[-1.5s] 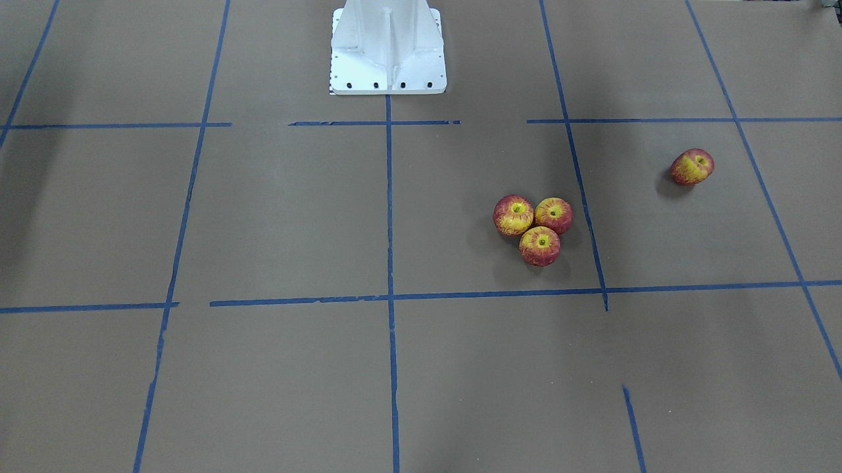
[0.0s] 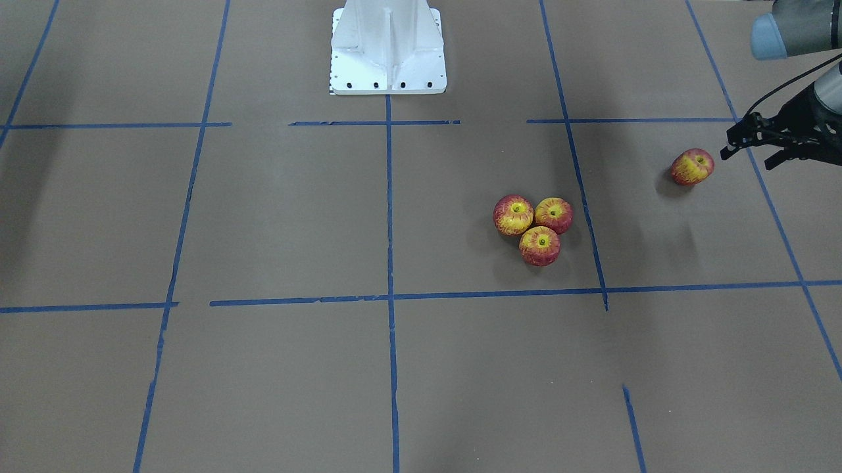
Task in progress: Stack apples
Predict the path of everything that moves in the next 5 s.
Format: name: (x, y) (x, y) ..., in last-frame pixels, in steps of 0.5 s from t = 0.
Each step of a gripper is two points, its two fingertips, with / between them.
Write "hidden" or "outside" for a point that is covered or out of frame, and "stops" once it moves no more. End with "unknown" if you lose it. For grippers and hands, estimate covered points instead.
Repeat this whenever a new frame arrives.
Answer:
red-yellow apple: (692, 167) (692, 167) (692, 167) (692, 167) (692, 167) (664, 171) (634, 175) (598, 182) (575, 192) (551, 202) (545, 206)
robot's left gripper: (763, 166)/(722, 157) (723, 155)/(686, 148) (715, 156)/(678, 151) (713, 162)/(676, 158) (708, 170)/(672, 166) (699, 171)/(671, 168) (659, 176)/(632, 174) (596, 187)/(568, 188) (562, 207)/(531, 210) (555, 208)/(524, 211) (554, 208)/(523, 211)

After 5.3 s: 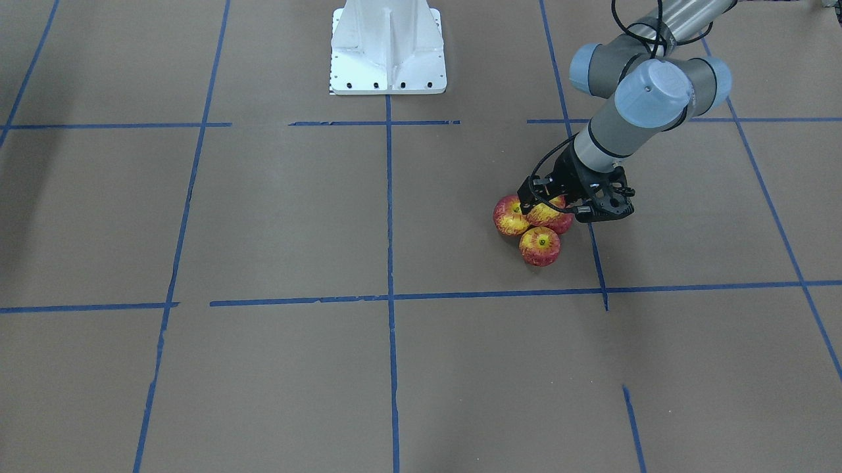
robot's left gripper: (554, 209)/(523, 212) (556, 210)/(524, 213) (565, 208)/(524, 212) (588, 183)/(545, 186) (710, 162)/(661, 160) outside/(800, 144) outside outside outside outside outside

